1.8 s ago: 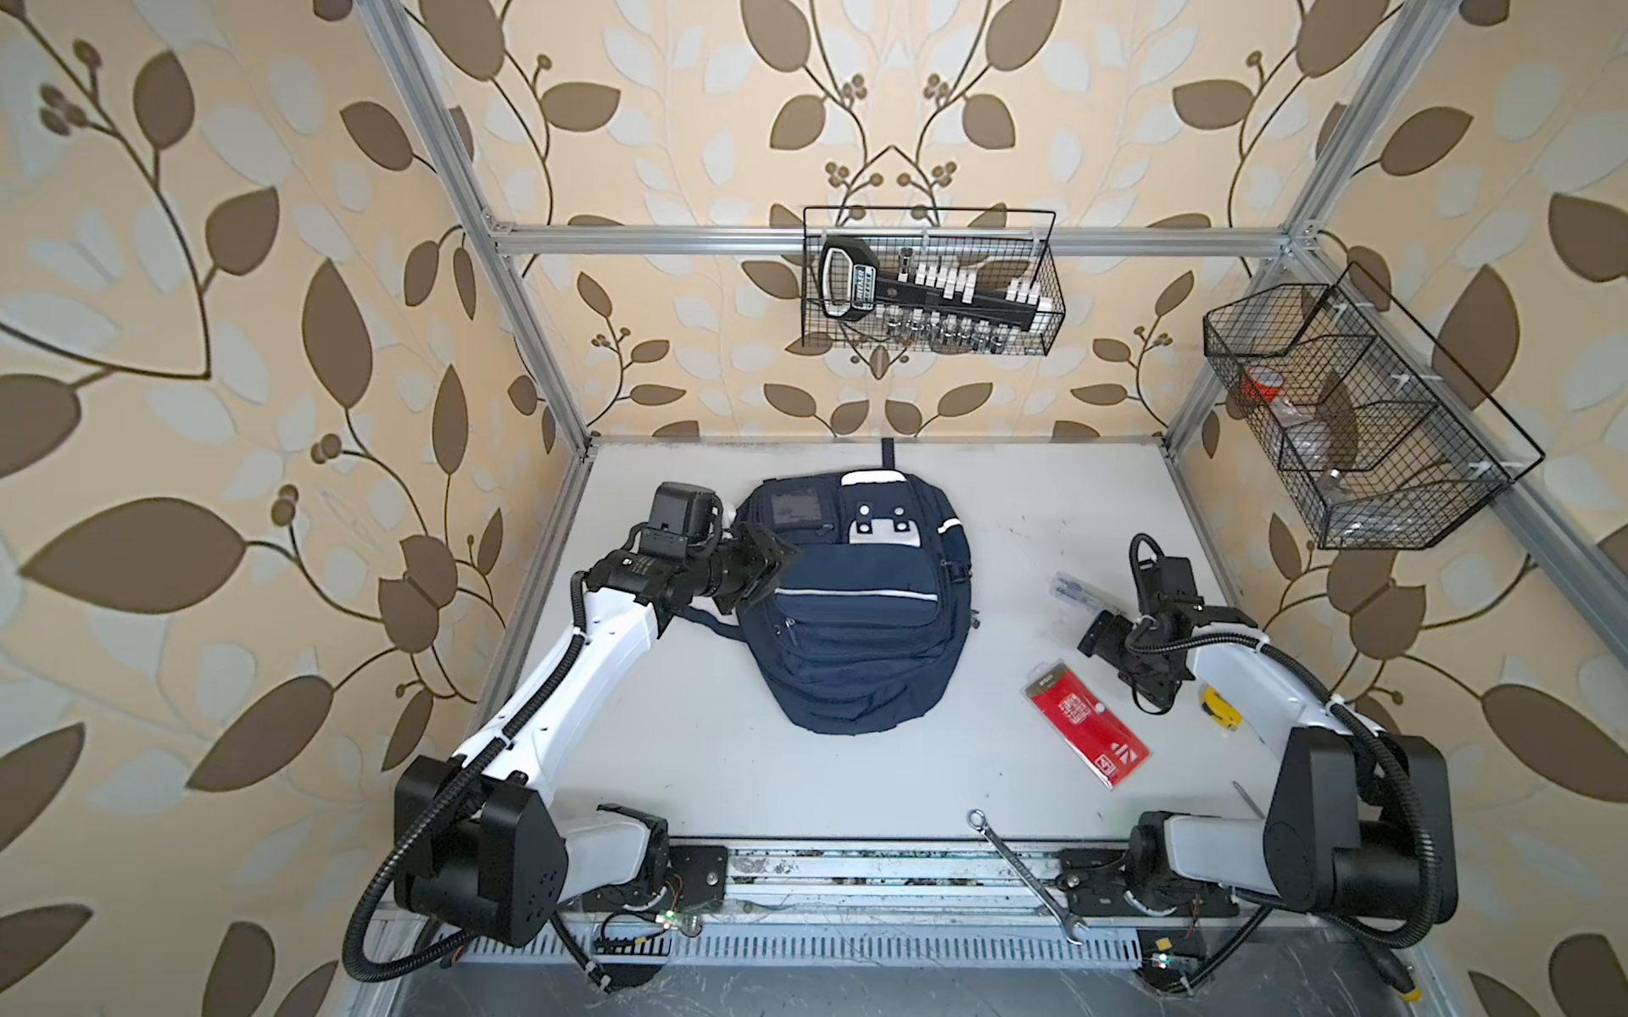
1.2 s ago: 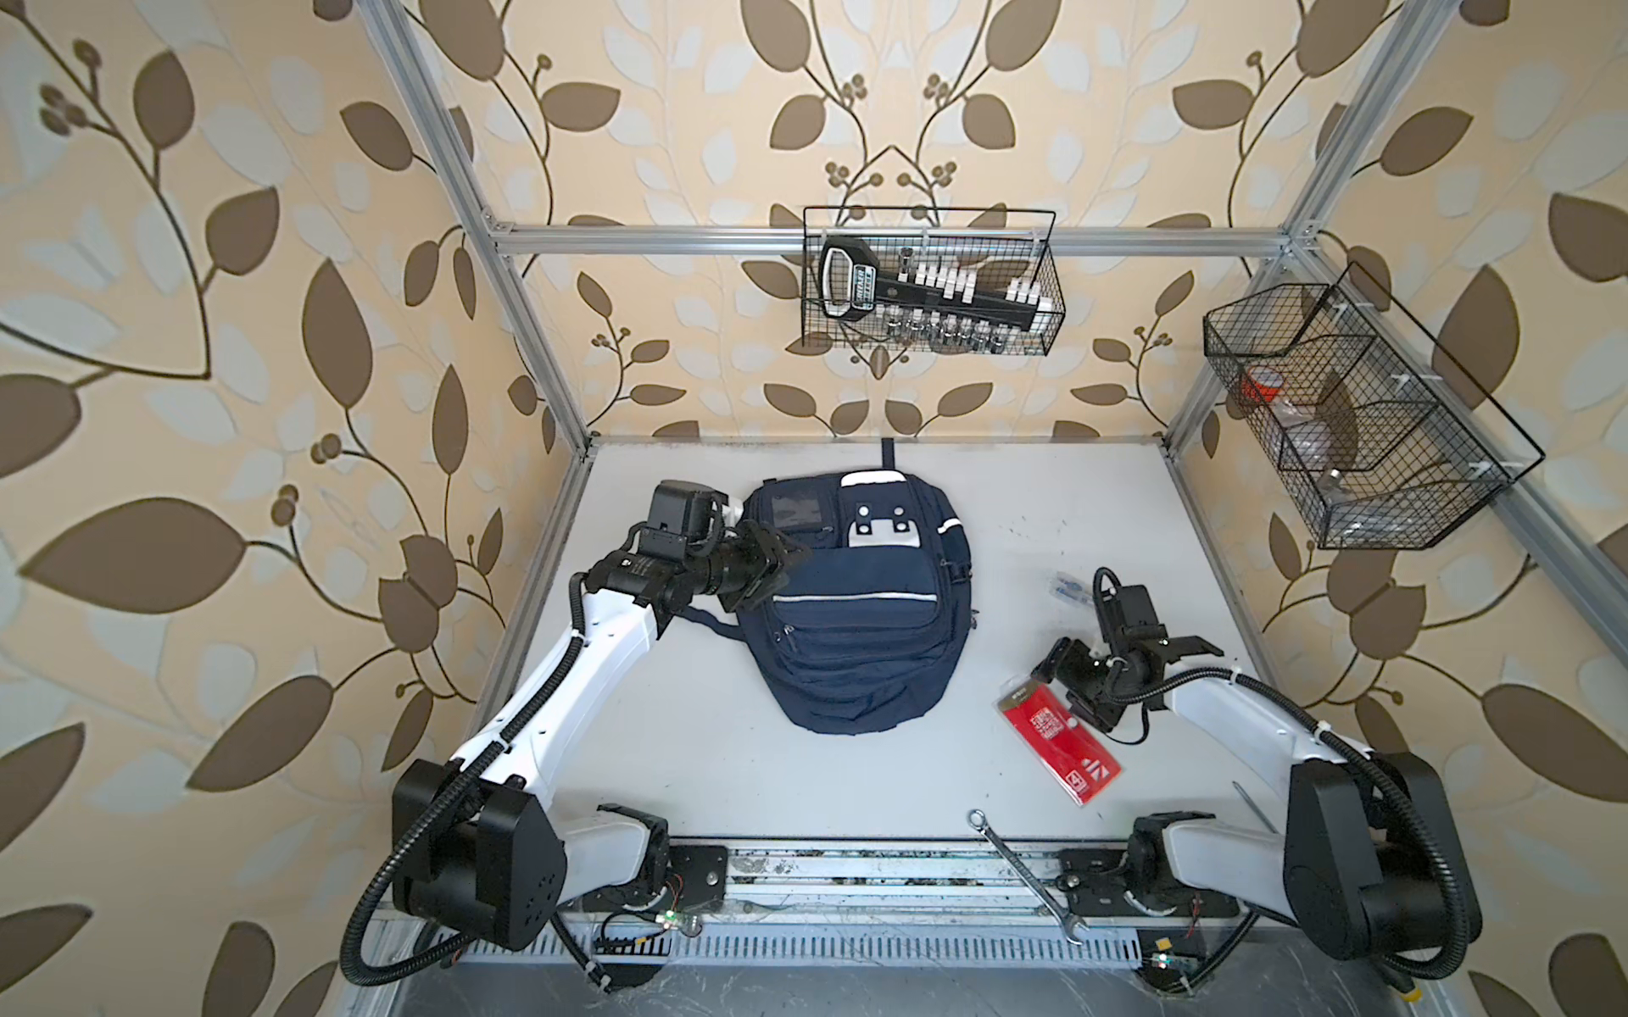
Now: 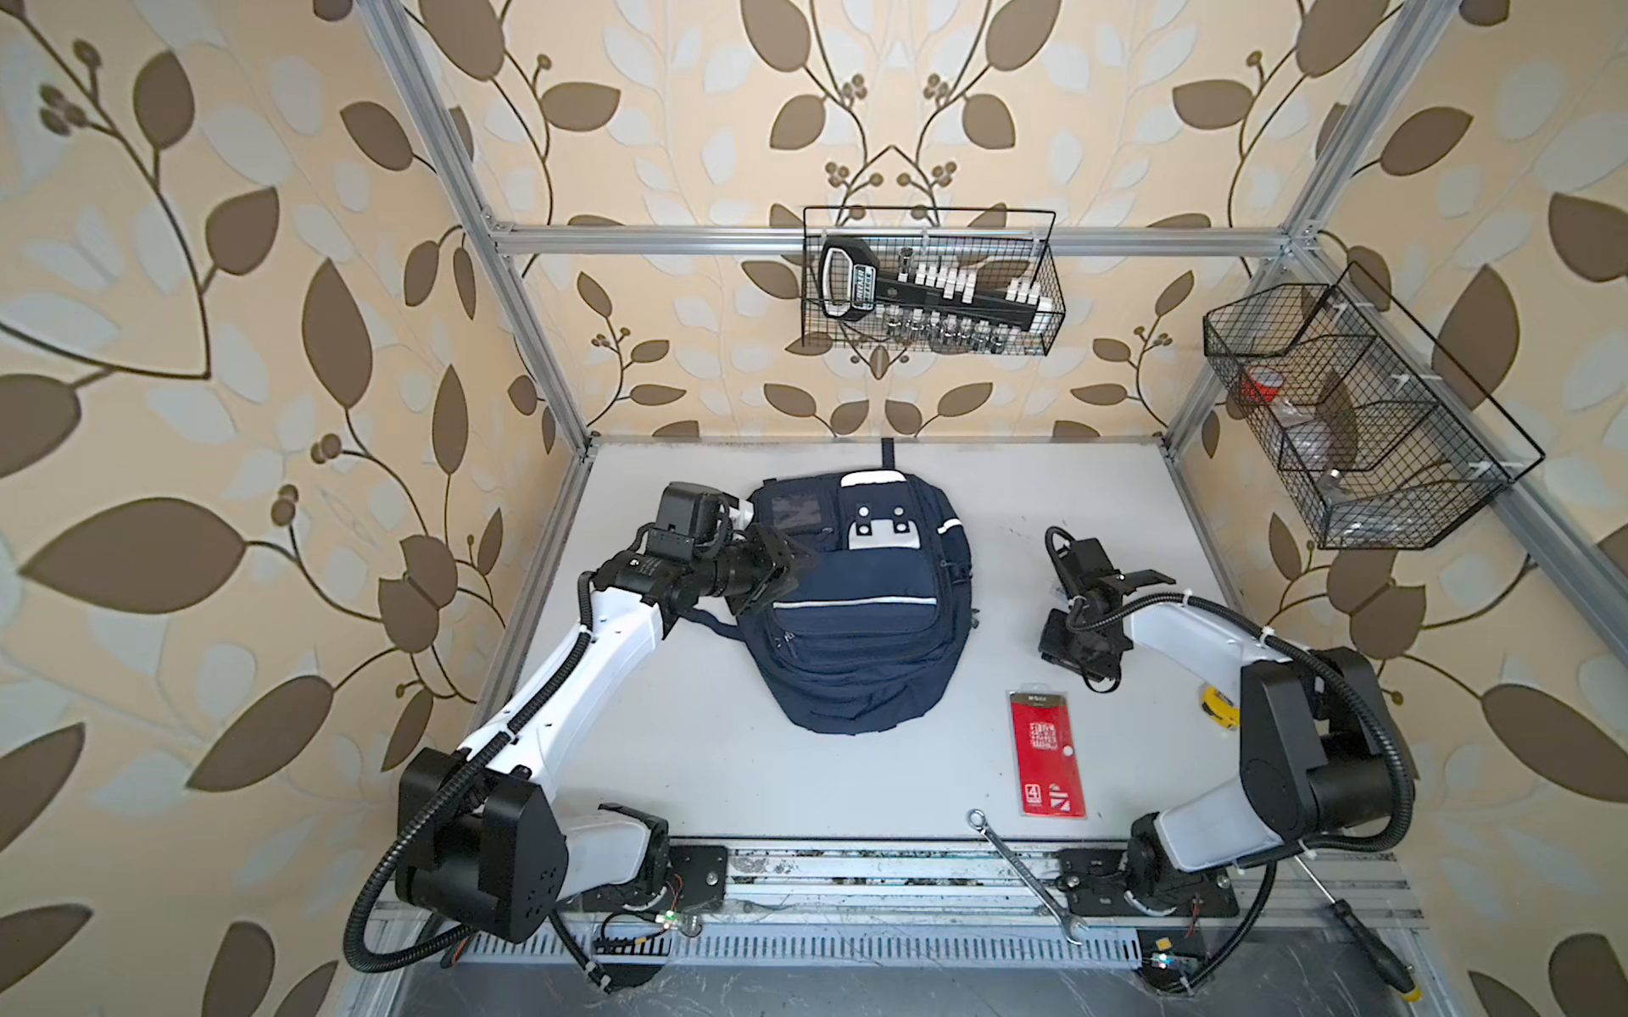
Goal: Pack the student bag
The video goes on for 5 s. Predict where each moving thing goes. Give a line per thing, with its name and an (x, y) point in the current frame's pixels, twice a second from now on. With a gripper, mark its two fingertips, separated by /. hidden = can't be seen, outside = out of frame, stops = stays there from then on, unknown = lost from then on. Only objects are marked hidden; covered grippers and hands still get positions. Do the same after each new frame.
flat red package: (1046, 755) (1046, 755) (1042, 750) (1022, 687) (987, 597) (961, 577) (935, 557) (920, 563) (918, 562) (939, 543) (1010, 502)
robot's left gripper: (800, 581)/(819, 559) (809, 578)/(827, 558) (812, 577)/(828, 557) (839, 564)/(858, 539) (907, 552)/(923, 528) (918, 526)/(923, 518) (920, 523)/(921, 522) (913, 532)/(913, 531) (914, 529)/(913, 528) (916, 530)/(915, 525) (839, 542)/(876, 549)
robot's right gripper: (1051, 659)/(1076, 669) (1054, 696)/(1072, 704) (1063, 710)/(1065, 710) (1048, 631)/(1050, 632) (994, 516)/(996, 517) (967, 493)/(968, 494) (957, 495)/(972, 503) (980, 570)/(983, 569) (935, 612)/(935, 609) (932, 605)/(932, 605) (1021, 536)/(1022, 537)

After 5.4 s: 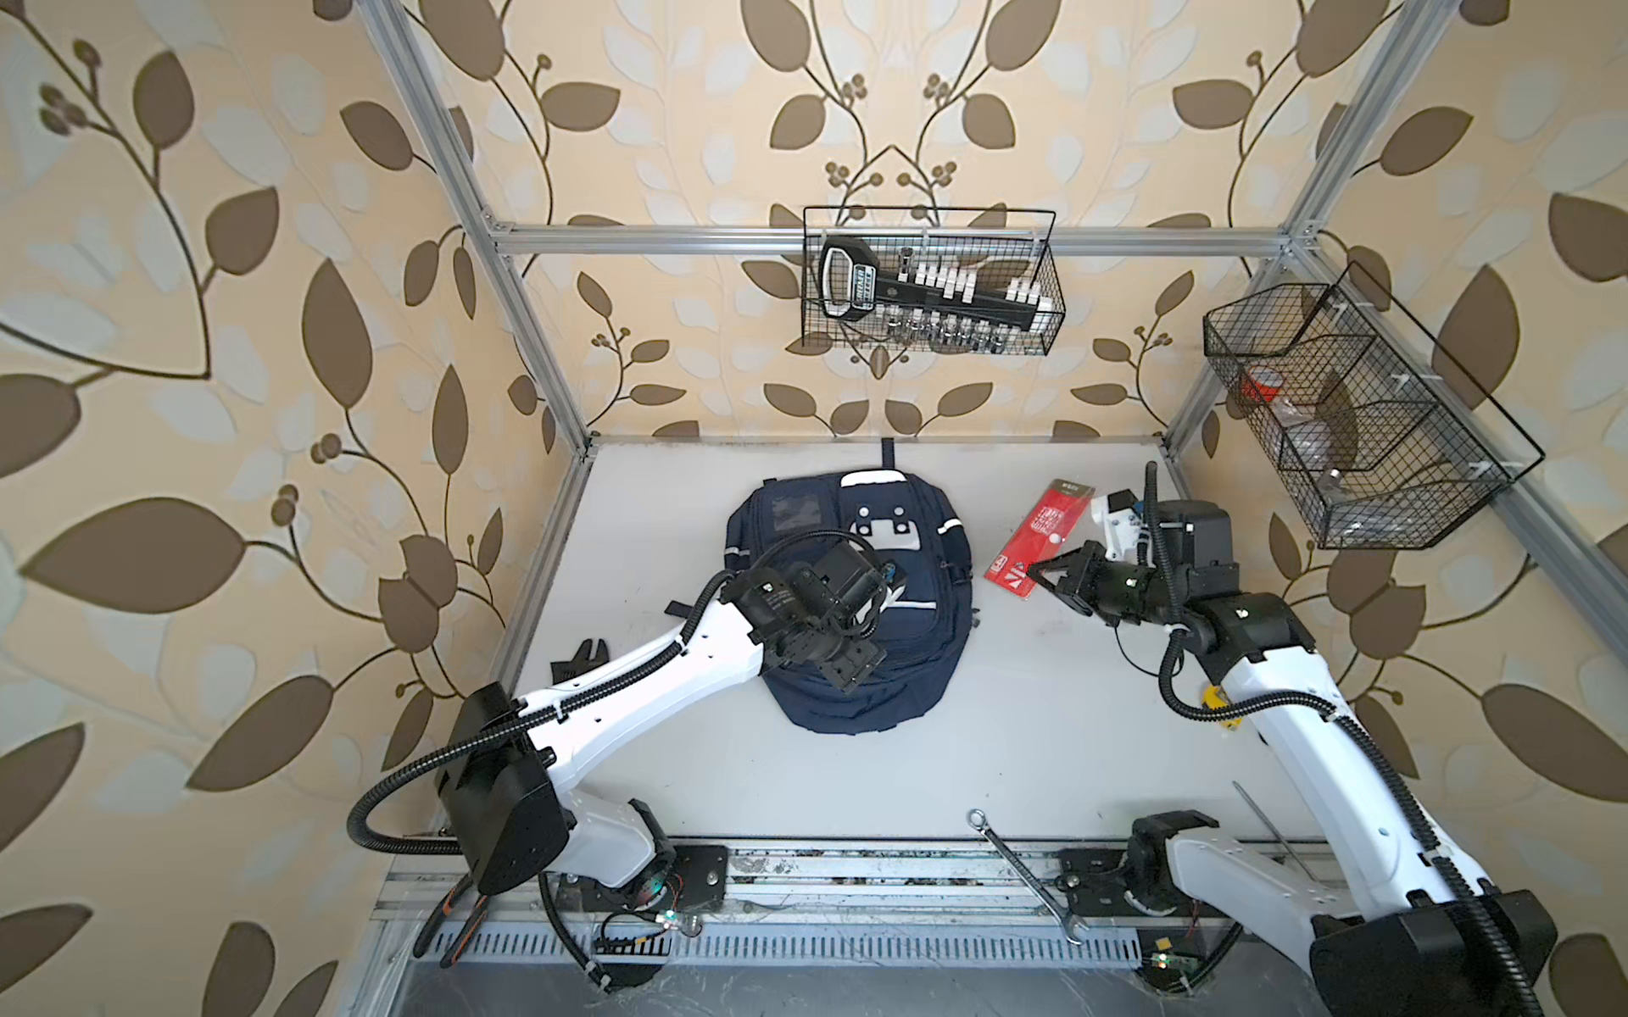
flat red package: (1040, 536) (1028, 557) (1025, 562) (1025, 562) (1000, 559) (958, 594) (925, 602) (925, 580) (920, 567) (892, 570) (881, 577)
robot's left gripper: (834, 628)/(869, 665) (833, 638)/(860, 670) (838, 616)/(857, 637) (847, 629)/(848, 630) (878, 574)/(879, 575) (893, 572)/(894, 572) (897, 566)/(899, 566) (890, 558)/(891, 558) (900, 564)/(901, 564) (881, 555)/(882, 555) (885, 559)/(887, 559)
robot's right gripper: (1029, 570)/(1030, 571) (1021, 588)/(1022, 589) (1018, 594)/(1019, 595) (1018, 594)/(1019, 595) (997, 596)/(998, 597) (951, 645)/(952, 646) (916, 634)/(917, 635) (916, 612)/(916, 613) (901, 587)/(901, 588) (857, 608)/(858, 609) (854, 596)/(865, 612)

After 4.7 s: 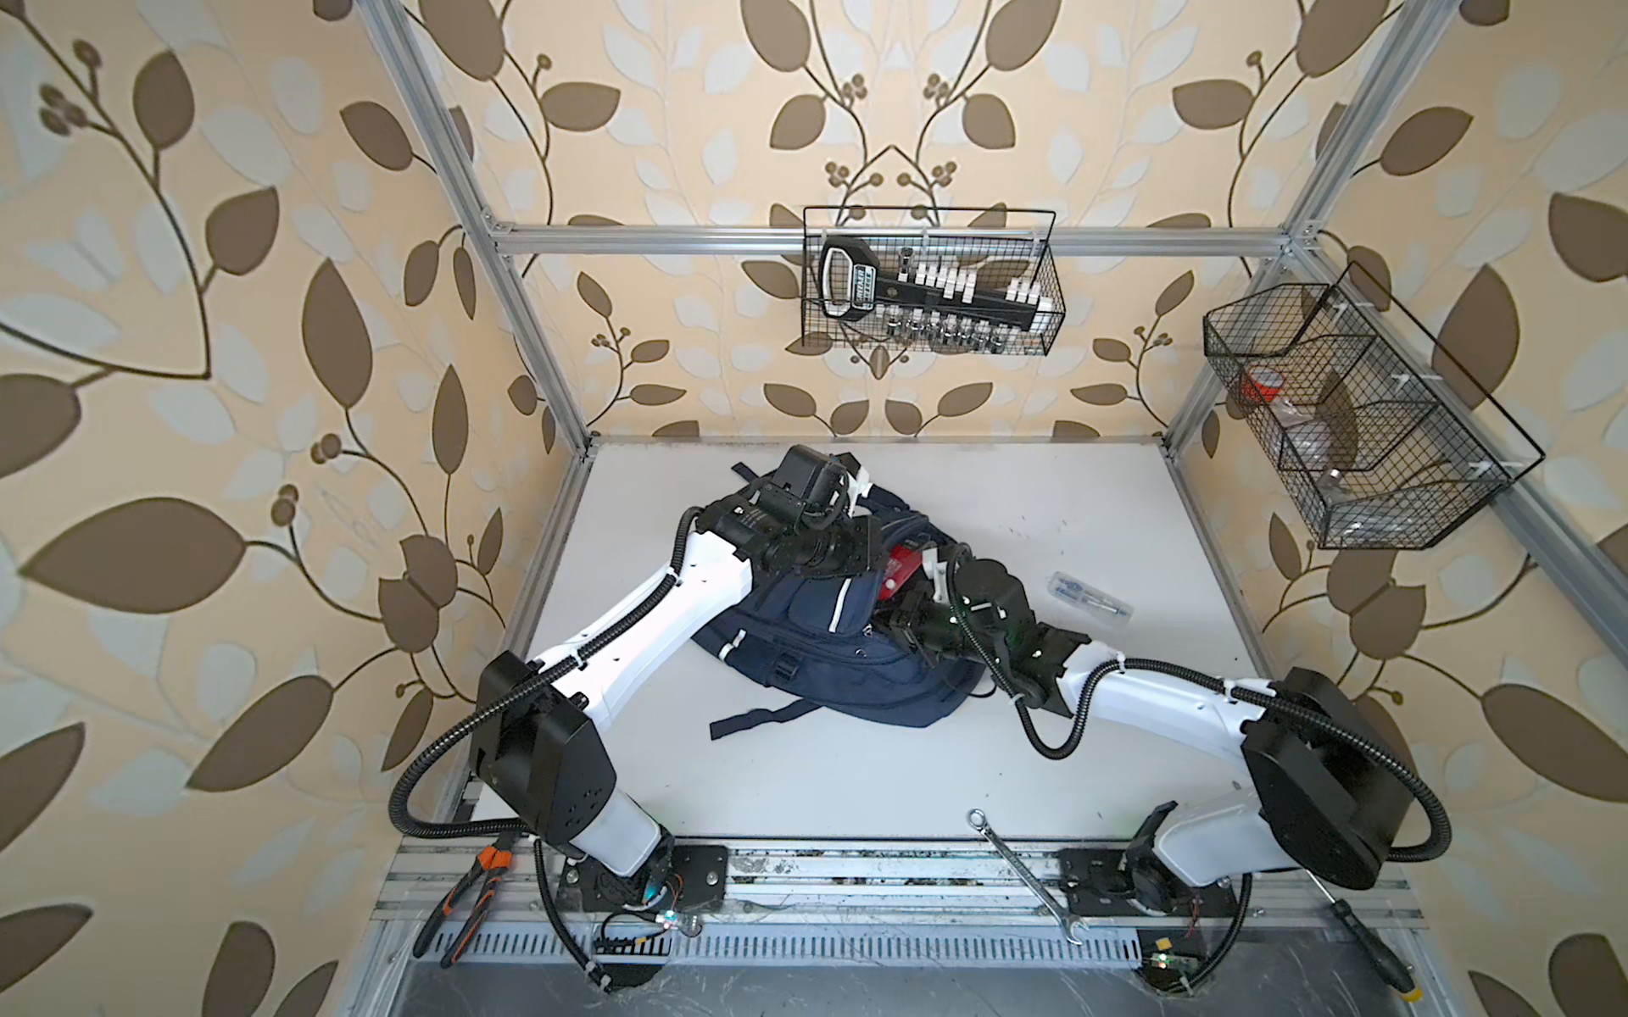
clear plastic pen case: (1089, 597) hidden (1089, 597) (1089, 597) (1086, 604) (1083, 609) (1079, 614) (1066, 618) (1057, 618) (1055, 620) (1025, 595)
robot's left gripper: (884, 557)/(885, 556) (881, 565)/(882, 565) (878, 572)/(879, 571) (871, 587)/(872, 587) (867, 584)/(869, 584) stops
robot's right gripper: (863, 612)/(863, 613) (886, 578)/(904, 601) (1070, 539)/(1103, 570) (1101, 547)/(1136, 574) (1067, 574)/(1099, 602) (1025, 617)/(1063, 637) (1070, 593)/(1111, 614) (1048, 612)/(1082, 624) (1047, 617)/(1082, 626) (1050, 622)/(1075, 629) (1032, 604)/(1058, 610)

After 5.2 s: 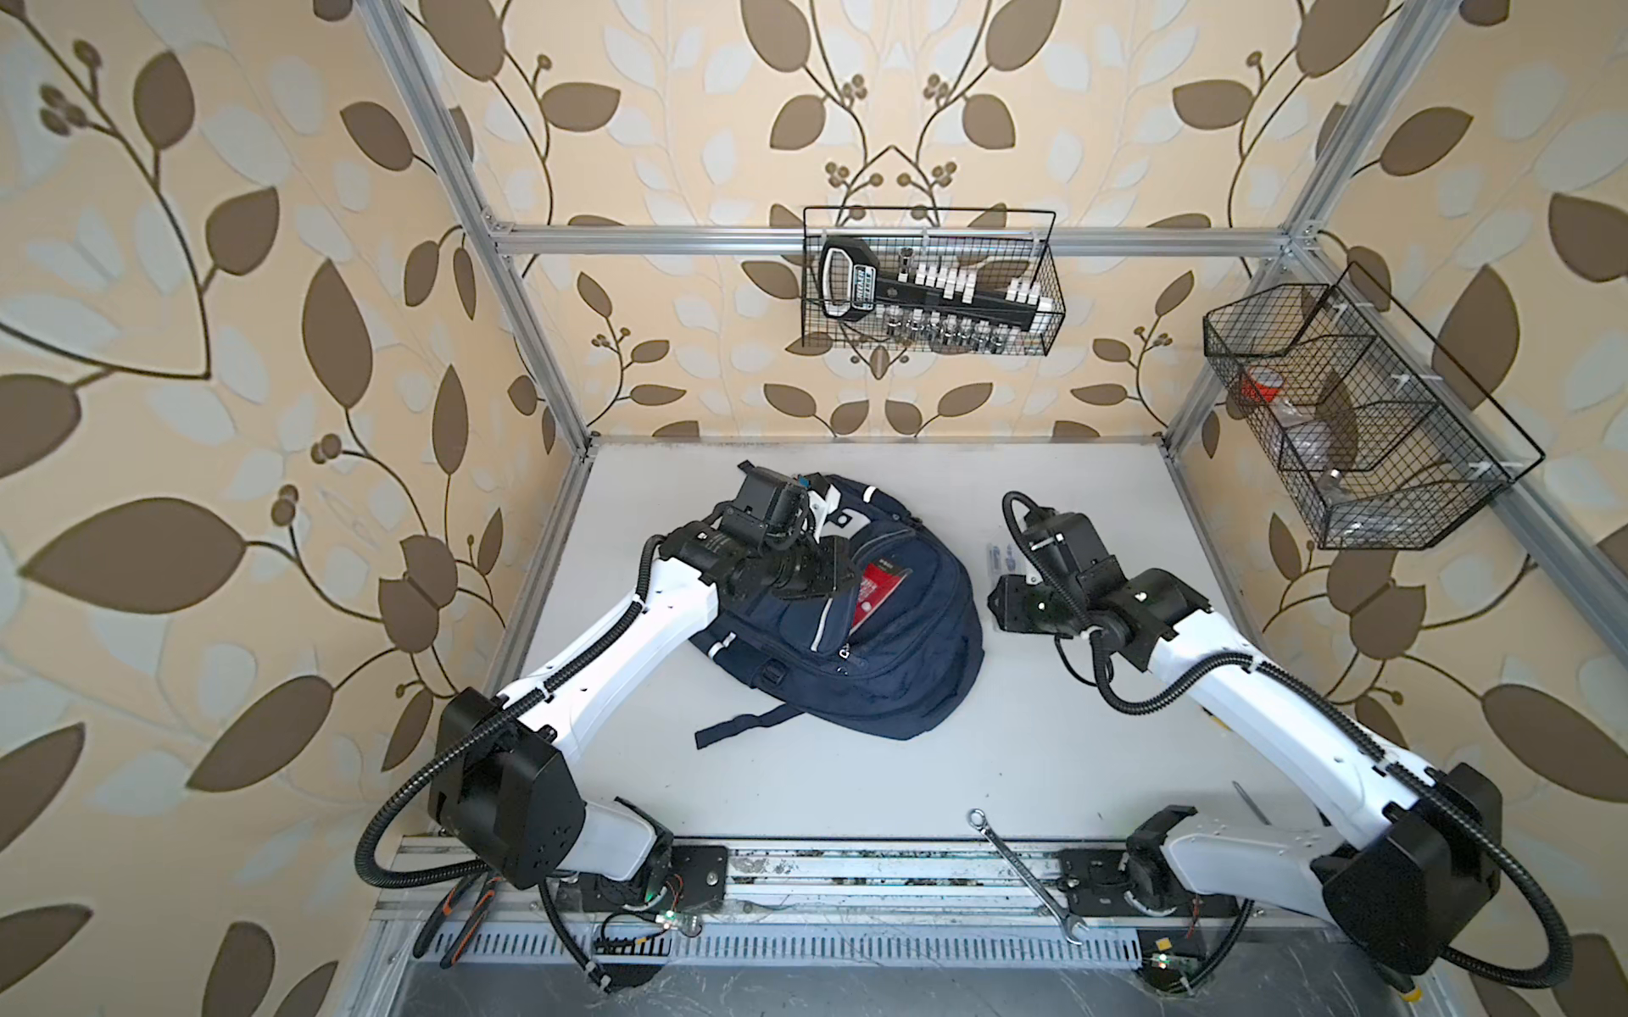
clear plastic pen case: (1002, 577) (963, 586) (924, 595) (893, 603) hidden hidden hidden hidden hidden hidden hidden
robot's left gripper: (858, 576)/(859, 576) (858, 568)/(859, 568) (861, 568)/(862, 568) (863, 567)/(864, 567) (862, 569)/(863, 568) (863, 569)/(864, 569) (840, 578)/(865, 566) (804, 592)/(823, 578) (800, 596)/(819, 582) (802, 608)/(823, 592) (801, 653)/(821, 633)
robot's right gripper: (992, 602)/(1019, 603) (917, 641)/(943, 636) (881, 623)/(907, 622) (874, 593)/(900, 596) (858, 589)/(898, 598) (894, 603)/(916, 604) (856, 683)/(886, 668) (856, 687)/(877, 672) (865, 681)/(874, 675) (882, 673)/(883, 672) (879, 686)/(893, 680)

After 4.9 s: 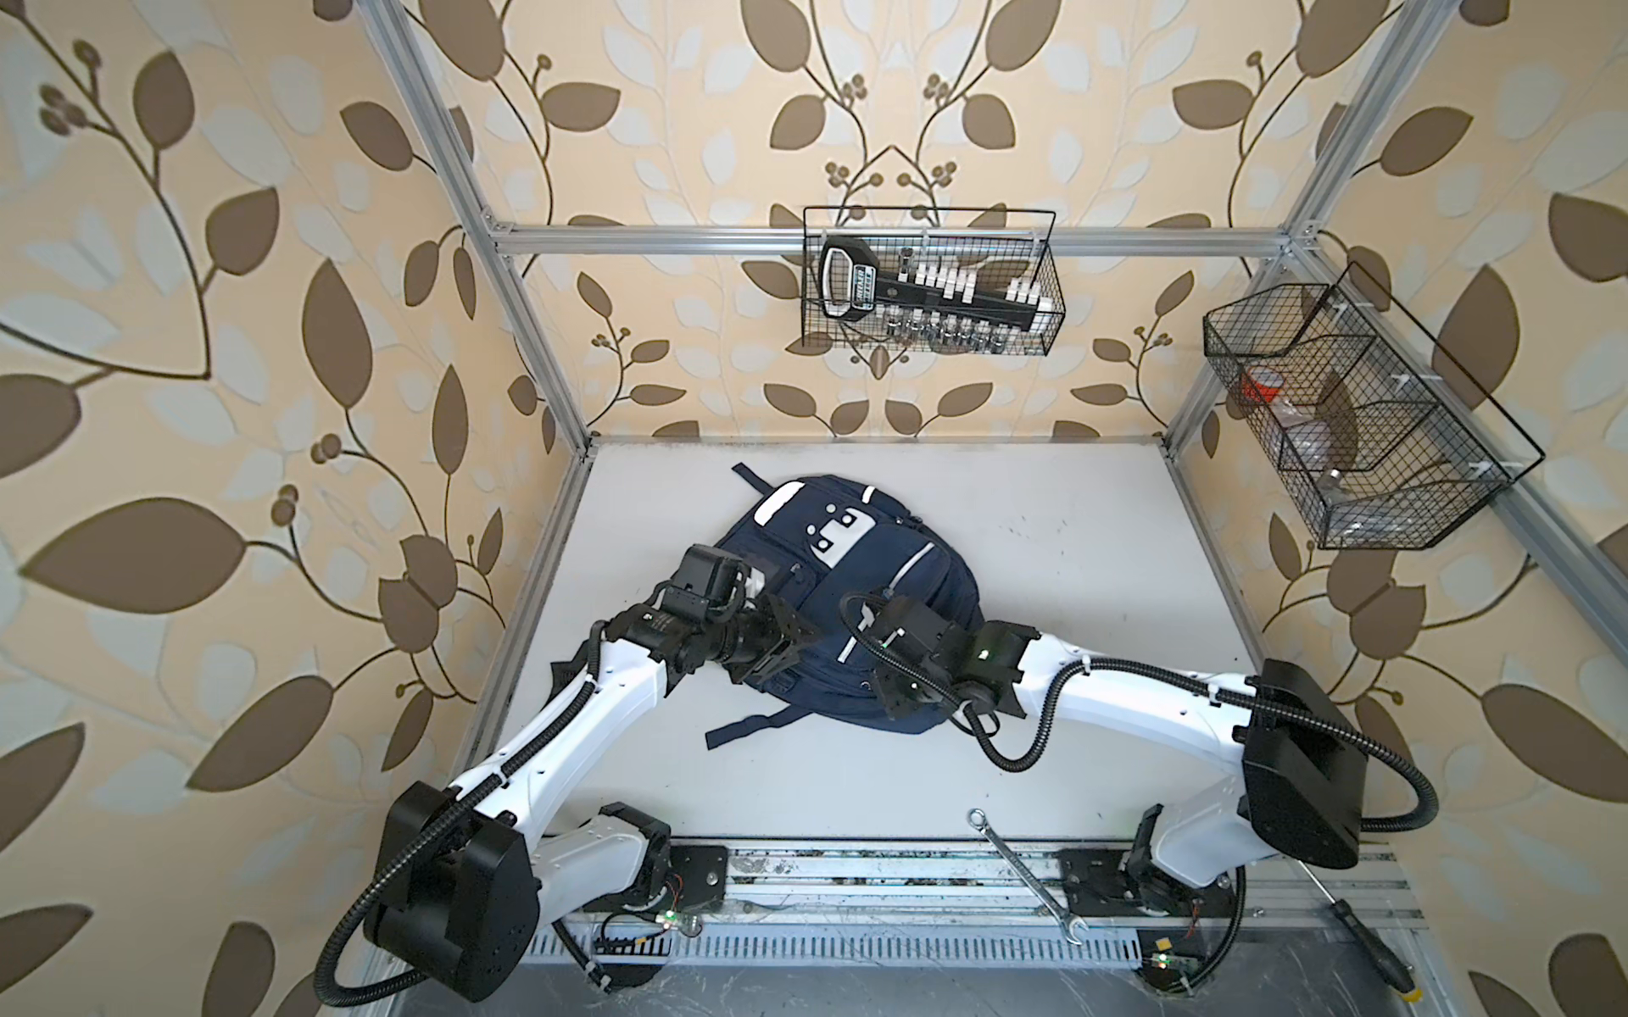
robot's left gripper: (800, 655)/(821, 635) (801, 652)/(822, 632) (801, 658)/(825, 633) (829, 682)/(854, 649) (844, 676)/(866, 642) (854, 663)/(866, 640) (857, 646)/(858, 644) (836, 643)/(837, 639) (799, 627)/(801, 624) (774, 601)/(780, 593) (734, 614)/(759, 584)
robot's right gripper: (878, 683)/(891, 677) (877, 690)/(890, 684) (886, 685)/(888, 684) (884, 670)/(886, 669) (884, 670)/(886, 670) (888, 674)/(890, 673) (888, 675)/(890, 674) (904, 652)/(906, 651) (901, 639)/(902, 638) (858, 656)/(860, 655) (864, 660)/(866, 660)

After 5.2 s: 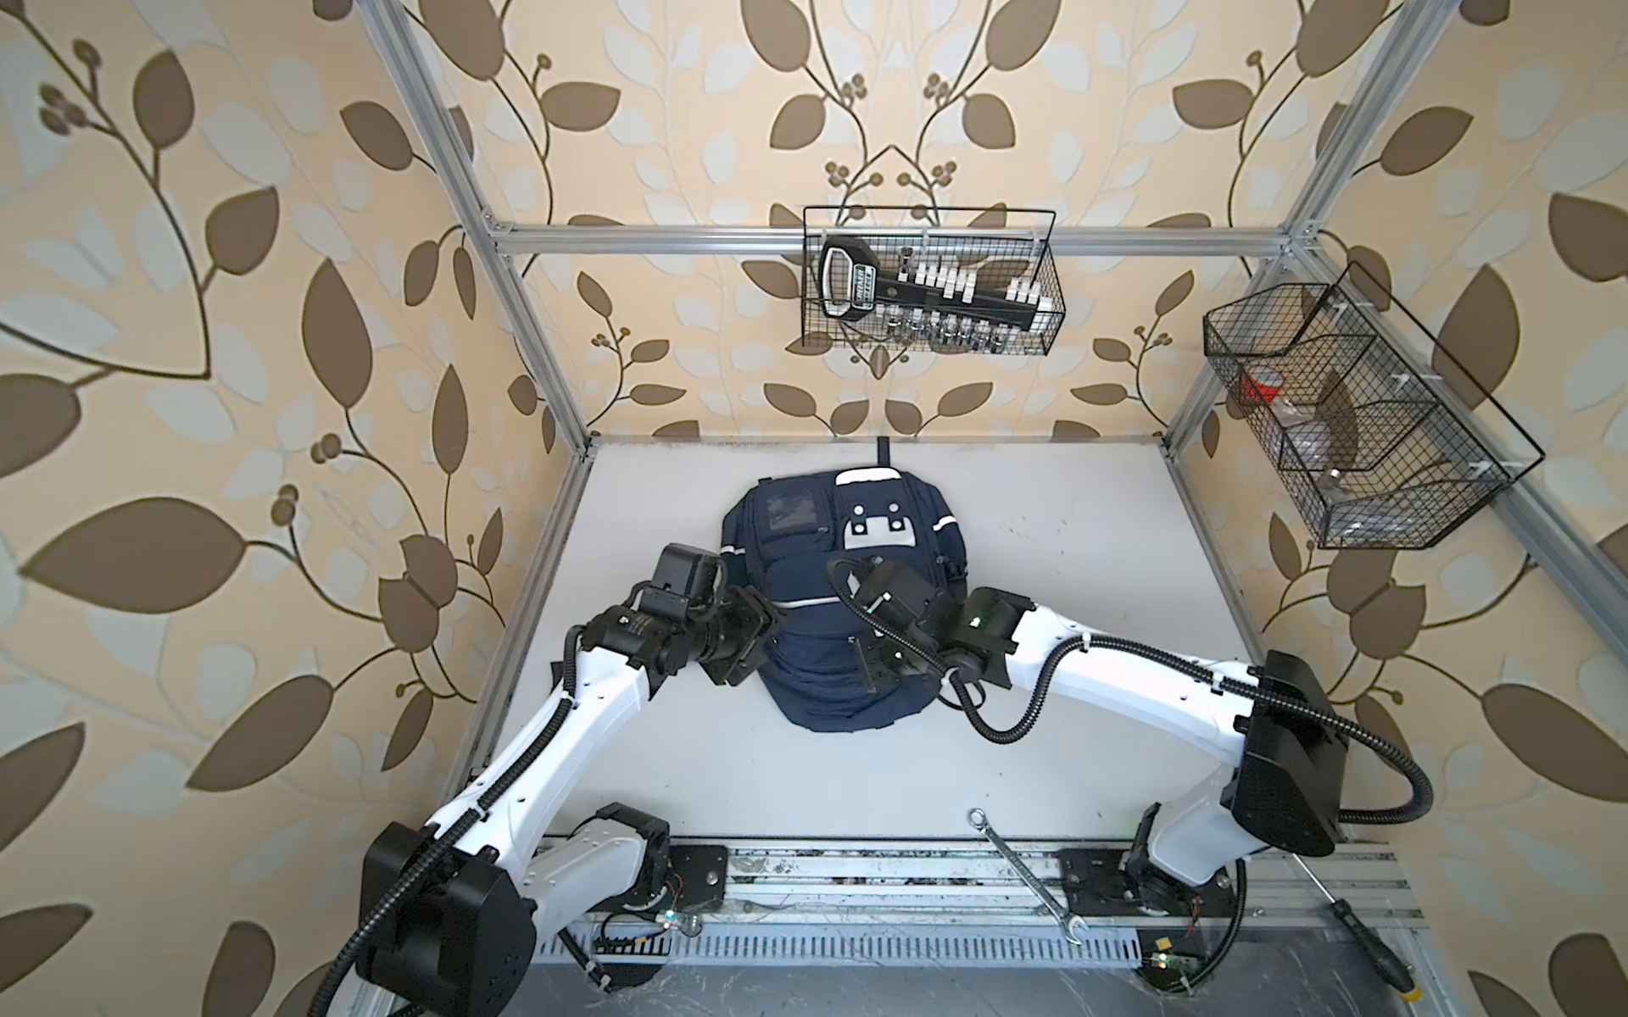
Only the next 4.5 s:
robot's left gripper: (765, 653)/(789, 618) (812, 647)/(829, 615) (821, 638)/(827, 627) (825, 627)/(826, 625) (825, 627)/(825, 625) (824, 627)/(825, 625) (824, 627)/(825, 625) (810, 619)/(811, 617) (782, 599)/(783, 597) (751, 602)/(770, 568)
robot's right gripper: (864, 658)/(866, 657) (864, 656)/(866, 655) (867, 654)/(869, 653) (891, 644)/(893, 643) (888, 649)/(890, 648) (878, 648)/(894, 644) (878, 649)/(880, 648) (909, 637)/(911, 636) (921, 629)/(923, 629) (890, 644)/(892, 644)

